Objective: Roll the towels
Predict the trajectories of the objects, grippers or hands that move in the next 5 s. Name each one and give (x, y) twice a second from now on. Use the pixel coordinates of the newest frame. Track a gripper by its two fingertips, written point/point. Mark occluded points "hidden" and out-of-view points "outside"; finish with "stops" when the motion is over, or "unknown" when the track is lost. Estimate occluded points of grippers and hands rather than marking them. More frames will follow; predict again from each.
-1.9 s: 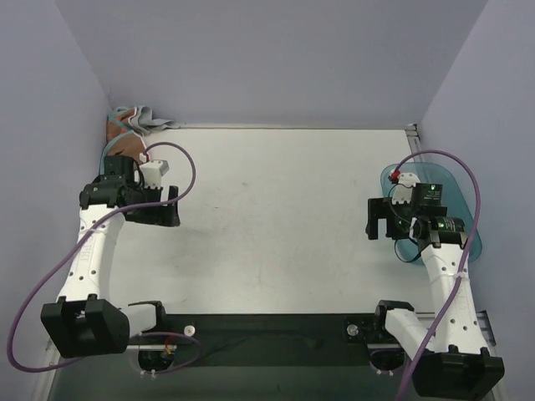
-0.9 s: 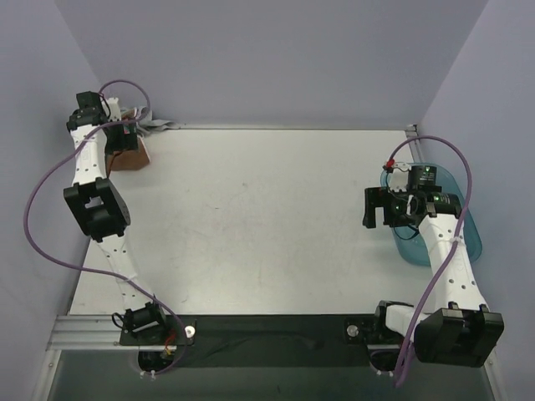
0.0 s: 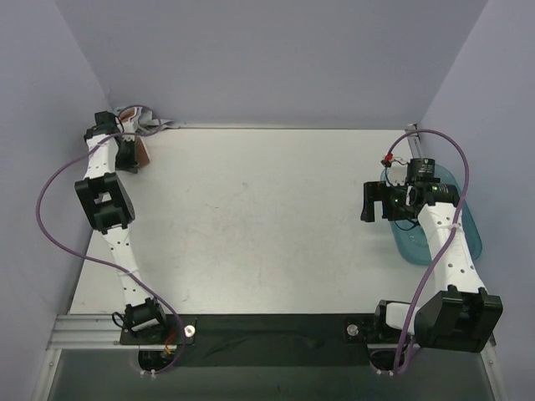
orange and brown bear towel: (127, 143) (126, 144) (126, 145) (188, 177) (243, 209) (260, 222) (259, 222) (258, 222) (258, 223) (255, 218) (234, 223)
robot's left gripper: (136, 172)/(136, 172) (110, 136)/(135, 137) (126, 161)/(141, 161) (171, 166)/(171, 166) (219, 217)/(230, 232) (225, 205)/(234, 214) (276, 223)/(282, 241) (282, 231)/(287, 245) (279, 242)/(279, 242) (230, 196)/(230, 196) (174, 232)/(174, 232)
robot's right gripper: (362, 218)/(392, 216) (360, 216)/(390, 214) (360, 214)/(389, 213) (358, 210)/(387, 209) (352, 212)/(377, 210) (328, 210)/(340, 210) (303, 190)/(311, 191) (297, 187)/(307, 189) (287, 192)/(298, 195) (283, 194)/(294, 196) (283, 200)/(285, 200)

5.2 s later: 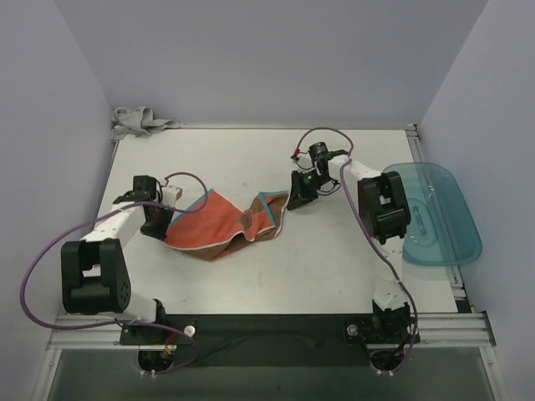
orange and brown bear towel: (224, 226) (222, 226) (220, 226) (220, 226) (220, 226) (218, 226) (221, 226) (235, 228) (240, 233) stops
robot's left gripper: (164, 238)/(164, 238) (166, 235)/(177, 238) (166, 192)/(182, 196) (193, 187)/(207, 191) (205, 190)/(217, 195) (207, 191)/(207, 191) (196, 189)/(196, 189) (179, 190)/(179, 190) (177, 193)/(188, 194) (178, 195)/(187, 196) (174, 183)/(181, 185)
robot's right gripper: (288, 208)/(290, 208) (296, 200)/(304, 199) (265, 205)/(272, 205) (261, 212)/(269, 212) (261, 218)/(266, 219) (265, 221)/(267, 221) (275, 217)/(277, 217) (314, 257)/(316, 257) (324, 236)/(333, 234) (317, 209)/(320, 209) (311, 214)/(313, 214)

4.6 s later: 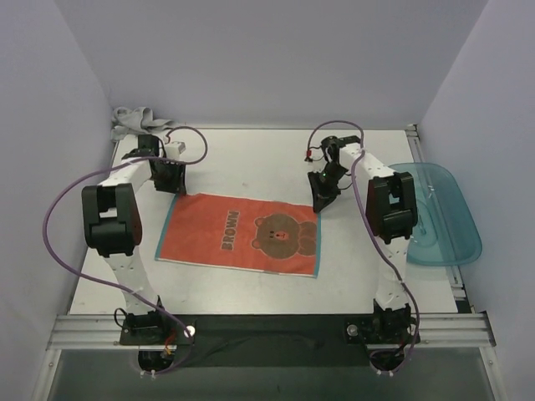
orange and brown bear towel: (240, 233) (243, 230) (246, 224) (247, 217) (247, 215) (247, 215) (249, 216) (253, 217) stops
robot's left gripper: (176, 191)/(186, 193) (178, 189)/(182, 189) (182, 184)/(183, 184) (168, 189)/(183, 191) (179, 230)/(179, 230) (173, 240)/(173, 240) (170, 241)/(170, 241) (161, 201)/(177, 206) (170, 184)/(179, 184) (170, 189)/(180, 188) (177, 187)/(185, 188)
robot's right gripper: (314, 211)/(316, 211) (312, 211)/(314, 211) (314, 192)/(317, 192) (315, 185)/(329, 185) (313, 234)/(318, 233) (317, 240)/(320, 239) (321, 244)/(324, 243) (313, 205)/(330, 200) (319, 180)/(328, 179) (319, 183)/(327, 182) (318, 183)/(323, 183)

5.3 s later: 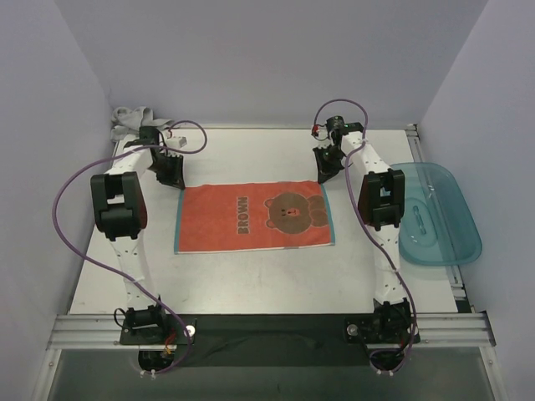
orange and brown bear towel: (254, 217) (254, 214) (255, 209) (253, 217) (252, 238) (254, 232) (258, 221) (255, 226) (255, 228) stops
robot's left gripper: (182, 187)/(185, 188) (183, 180)/(183, 180) (182, 177)/(182, 177) (178, 186)/(178, 186) (176, 209)/(176, 209) (180, 214)/(180, 214) (178, 203)/(178, 203) (178, 226)/(178, 226) (177, 225)/(177, 225) (179, 241)/(179, 241) (179, 245)/(180, 245)
robot's right gripper: (319, 183)/(320, 183) (321, 180)/(323, 180) (326, 172)/(328, 172) (328, 184)/(330, 184) (330, 209)/(331, 208) (329, 194)/(331, 194) (333, 191)/(334, 190) (327, 222)/(328, 222) (329, 219)/(331, 218) (331, 219)/(332, 218) (331, 226)/(332, 225)

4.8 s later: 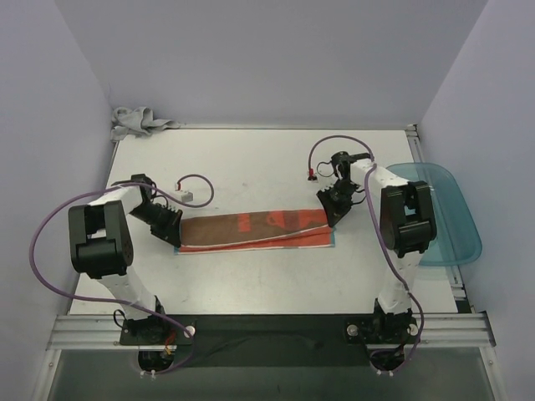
orange and brown bear towel: (255, 231) (255, 231) (255, 234) (255, 235) (256, 233) (258, 229) (260, 225) (261, 224) stops
robot's left gripper: (180, 245)/(180, 245) (179, 245)/(179, 245) (179, 244)/(180, 244) (172, 226)/(179, 230) (180, 222)/(184, 223) (180, 224)/(180, 224) (185, 218)/(192, 220) (188, 236)/(194, 237) (187, 231)/(197, 234) (186, 228)/(198, 232) (186, 226)/(198, 229)
robot's right gripper: (330, 225)/(332, 225) (331, 221)/(333, 220) (327, 237)/(329, 236) (328, 227)/(333, 224) (325, 230)/(327, 230) (325, 211)/(327, 211) (323, 211)/(328, 211) (325, 226)/(330, 226) (333, 206)/(343, 207) (331, 219)/(341, 221) (332, 222)/(334, 222)

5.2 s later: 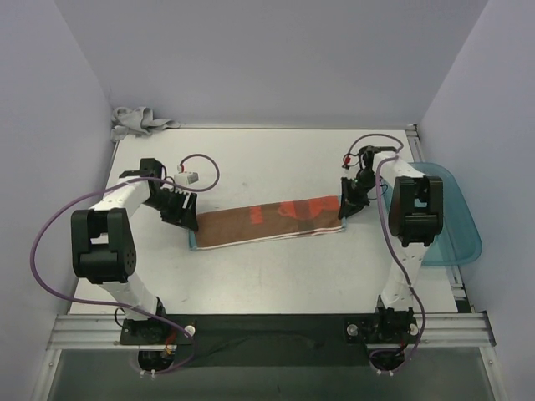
orange and brown bear towel: (267, 222) (267, 218) (259, 222) (254, 223) (253, 223) (252, 223) (252, 223) (251, 223) (251, 225) stops
robot's left gripper: (187, 226)/(198, 229) (200, 225)/(207, 226) (207, 228)/(212, 227) (207, 230)/(213, 229) (207, 231)/(213, 229) (207, 232)/(213, 230) (207, 232)/(213, 230) (211, 224)/(214, 225) (212, 229)/(214, 229) (239, 213)/(247, 217) (253, 219)/(259, 221)
robot's right gripper: (340, 218)/(342, 218) (328, 207)/(330, 207) (293, 207)/(295, 207) (274, 214)/(276, 214) (267, 217)/(269, 217) (263, 218)/(265, 218) (258, 220)/(269, 219) (285, 192)/(288, 192) (287, 223)/(289, 223) (288, 227)/(290, 227) (292, 233)/(294, 233)

